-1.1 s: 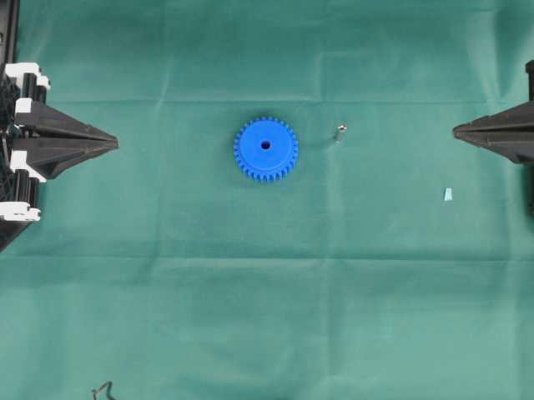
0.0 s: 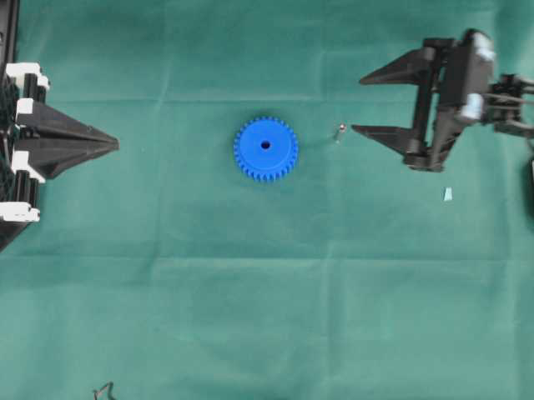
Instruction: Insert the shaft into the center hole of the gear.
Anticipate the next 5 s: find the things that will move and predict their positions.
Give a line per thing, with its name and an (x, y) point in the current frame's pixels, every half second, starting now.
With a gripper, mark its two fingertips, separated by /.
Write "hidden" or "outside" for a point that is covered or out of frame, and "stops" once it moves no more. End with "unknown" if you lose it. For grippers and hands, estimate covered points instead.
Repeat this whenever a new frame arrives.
small metal shaft: (340, 132) (340, 132) (340, 132) (340, 128) (337, 123) (338, 123) (299, 135) (267, 142) (266, 146) (264, 143) (262, 136)
right gripper: (360, 82)/(351, 127) (349, 94)/(341, 135) (342, 103)/(335, 143) (338, 117)/(337, 129) (337, 113)/(336, 125) (336, 112)/(335, 124) (296, 125)/(296, 137) (263, 135)/(264, 147) (261, 139)/(262, 151) (259, 137)/(258, 149) (257, 129)/(257, 142)

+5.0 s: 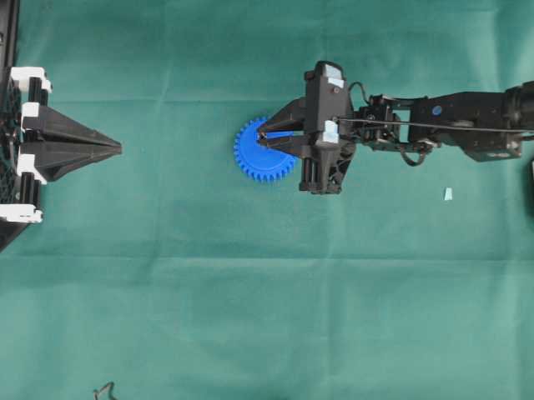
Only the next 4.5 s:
small metal shaft: (262, 136) (256, 137) (269, 128) (266, 128) (263, 133) (261, 133) (263, 137) (266, 143) (268, 145) (269, 147)
right gripper: (257, 129)/(257, 142) (251, 130)/(250, 142) (264, 120)/(264, 132) (261, 122)/(261, 133) (258, 127)/(257, 138) (256, 126)/(255, 138) (258, 129)/(258, 141) (262, 135)/(261, 148) (263, 135)/(261, 159) (263, 135)/(261, 165)

